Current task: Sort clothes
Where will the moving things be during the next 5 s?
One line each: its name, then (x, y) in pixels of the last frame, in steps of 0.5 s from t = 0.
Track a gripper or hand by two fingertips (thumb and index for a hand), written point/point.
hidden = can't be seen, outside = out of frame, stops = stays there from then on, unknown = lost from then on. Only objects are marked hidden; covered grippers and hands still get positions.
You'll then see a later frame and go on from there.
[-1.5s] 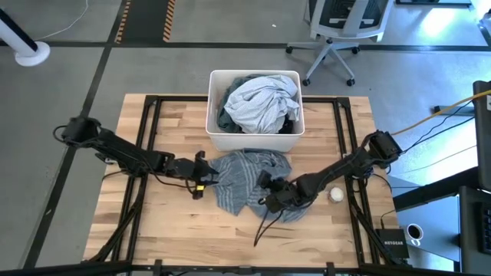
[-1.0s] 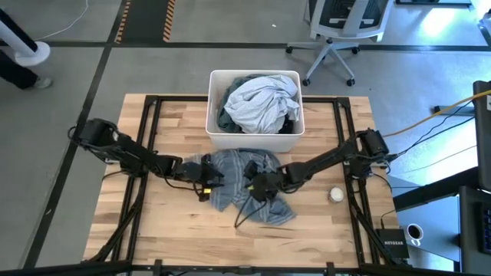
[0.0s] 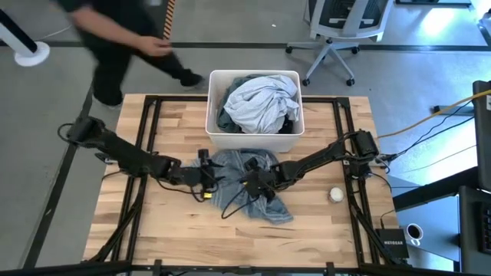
blue striped shirt: (246, 184) (243, 175) (241, 167) (246, 135) (257, 88) (258, 88) (254, 101) stops
hand on the left: (166, 42)/(171, 48) (267, 50)/(269, 57) (368, 58)/(367, 66) outside outside outside outside outside outside outside outside
robot's left gripper: (224, 168)/(224, 177) (209, 137)/(212, 146) (205, 134)/(209, 143) (205, 135)/(208, 144) (205, 137)/(208, 146) (206, 137)/(209, 146) (206, 138)/(209, 146) (206, 138)/(209, 146) (206, 137)/(209, 146) (209, 144)/(210, 154) (205, 141)/(207, 151)
robot's right gripper: (250, 181)/(250, 180) (253, 181)/(253, 181) (249, 167)/(249, 167) (252, 81)/(252, 80) (297, 11)/(298, 10) (270, 55)/(270, 54) (254, 91)/(254, 90) (246, 106)/(246, 105) (248, 98)/(250, 86) (263, 92)/(265, 78) (282, 120)/(281, 105)

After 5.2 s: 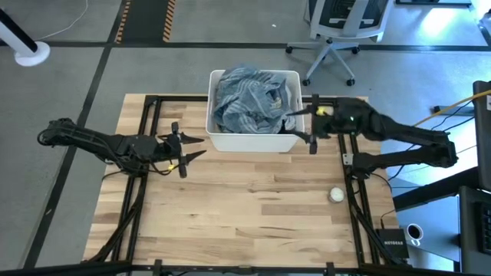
gray garment: hidden hidden hidden hidden hidden hidden hidden hidden hidden (477, 123) (461, 103)
robot's left gripper: (204, 141)/(206, 150) (204, 144)/(205, 151) (198, 154)/(198, 155) (192, 158)/(192, 158) stops
robot's right gripper: (285, 130)/(285, 115) (287, 137)/(288, 132) (292, 142)/(292, 141) (291, 149)/(291, 149) (294, 152)/(294, 152) (298, 153)/(298, 153) (302, 151)/(302, 151) stops

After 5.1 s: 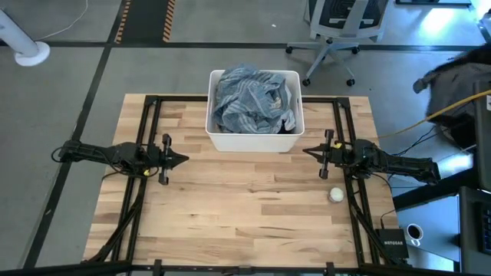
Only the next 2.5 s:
gray garment: (456, 96) (404, 90) (341, 69) (267, 63) (189, 66) (143, 67)
black garment: (472, 59) (424, 51) (350, 30) (265, 25) (186, 23) (138, 21)
hand on the left: outside (427, 67)/(423, 74) (359, 42)/(356, 49) (284, 35)/(282, 43) (193, 41)/(192, 47) (139, 44)/(138, 50)
hand on the right: outside (459, 40)/(453, 34) (377, 18)/(371, 13) (286, 8)/(280, 4) outside outside

